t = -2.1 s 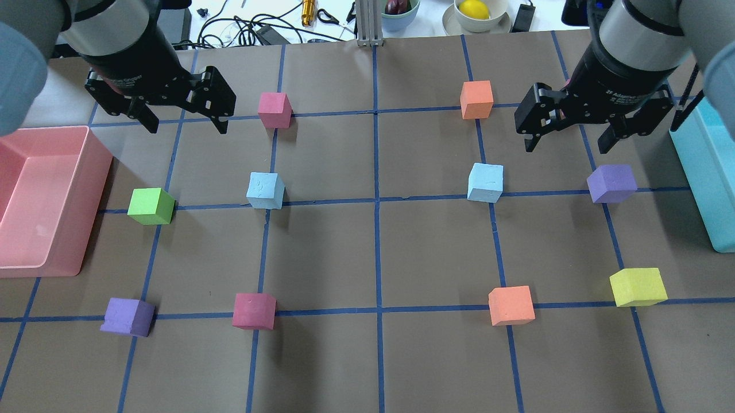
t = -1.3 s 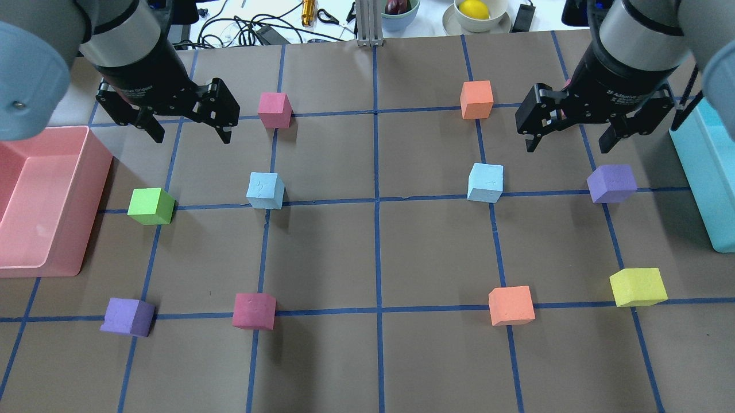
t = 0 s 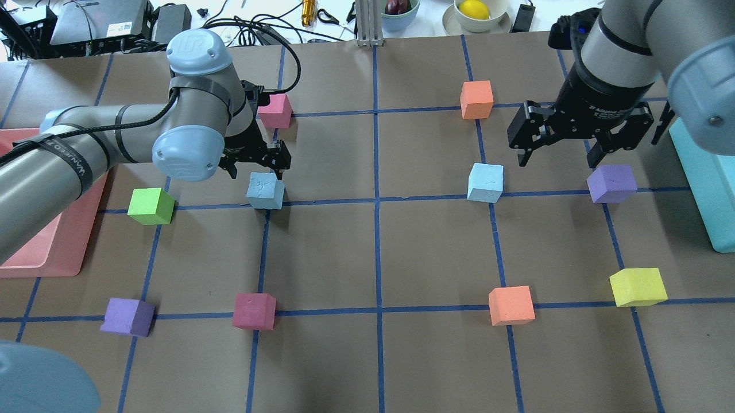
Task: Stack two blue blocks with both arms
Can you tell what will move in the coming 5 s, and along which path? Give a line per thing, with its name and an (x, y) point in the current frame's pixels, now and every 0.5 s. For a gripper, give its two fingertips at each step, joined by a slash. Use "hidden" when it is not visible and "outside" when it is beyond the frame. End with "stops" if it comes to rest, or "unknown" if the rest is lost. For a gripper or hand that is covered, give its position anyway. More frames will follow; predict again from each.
light blue block: (485, 182) (485, 182) (485, 182) (485, 182) (485, 182) (478, 182) (418, 202) (389, 237) (380, 251) stops
robot's left gripper: (237, 176)/(279, 177) (246, 188)/(285, 190) (251, 197)/(288, 200) (251, 198)/(289, 200) (253, 198)/(288, 200) (262, 195)/(285, 196) (263, 190)/(284, 191) (261, 190)/(283, 191) (260, 187)/(283, 188) (259, 184)/(282, 185) (256, 183)/(279, 184)
robot's right gripper: (524, 160)/(587, 162) (501, 147)/(554, 148) (482, 154)/(526, 159) (473, 164)/(514, 171) (471, 177)/(511, 183) (471, 178)/(496, 181) (405, 195)/(431, 194) (373, 242)/(399, 240) (367, 249)/(392, 248) stops

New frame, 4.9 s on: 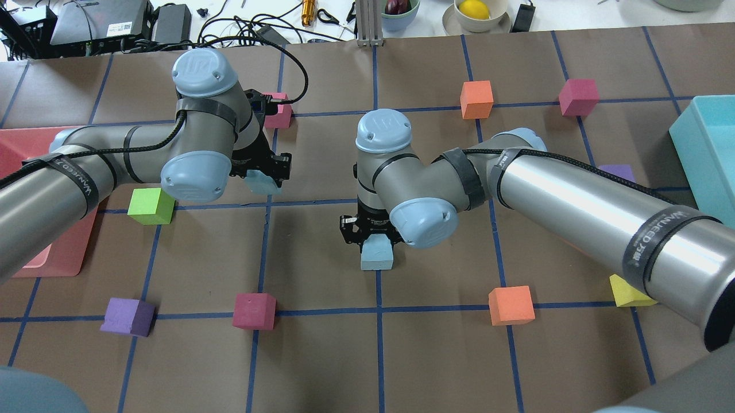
light blue block: (263, 179) (266, 180) (279, 184) (318, 201) (364, 229) (373, 239) stops
robot's left gripper: (256, 183)/(280, 184) (257, 184)/(280, 185) (269, 187)/(294, 187) (313, 204)/(338, 202) (351, 232)/(377, 231) (362, 242)/(388, 242) (361, 244)/(388, 243) (360, 249)/(386, 248) (361, 250)/(386, 250) (356, 249)/(391, 248) (349, 229)/(395, 229)
robot's right gripper: (365, 250)/(391, 249) (359, 242)/(401, 242) (404, 191)/(450, 196) (468, 177)/(521, 184) (528, 173)/(591, 176) (530, 167)/(594, 167) (520, 158)/(585, 156) (509, 159)/(572, 159) (518, 161)/(581, 160) (521, 157)/(585, 156) (522, 155)/(587, 154)

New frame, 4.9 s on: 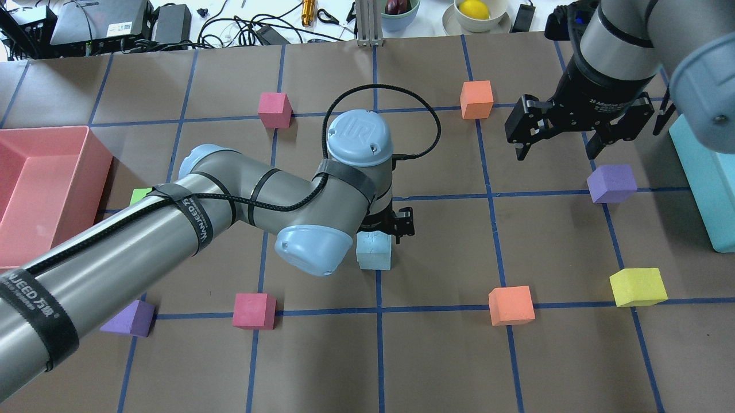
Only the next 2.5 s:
robot's left gripper: (350, 238)/(396, 237) (323, 199)/(372, 200) (228, 152)/(280, 156) (176, 121)/(235, 124) (161, 122)/(221, 126) (149, 113)/(211, 118)

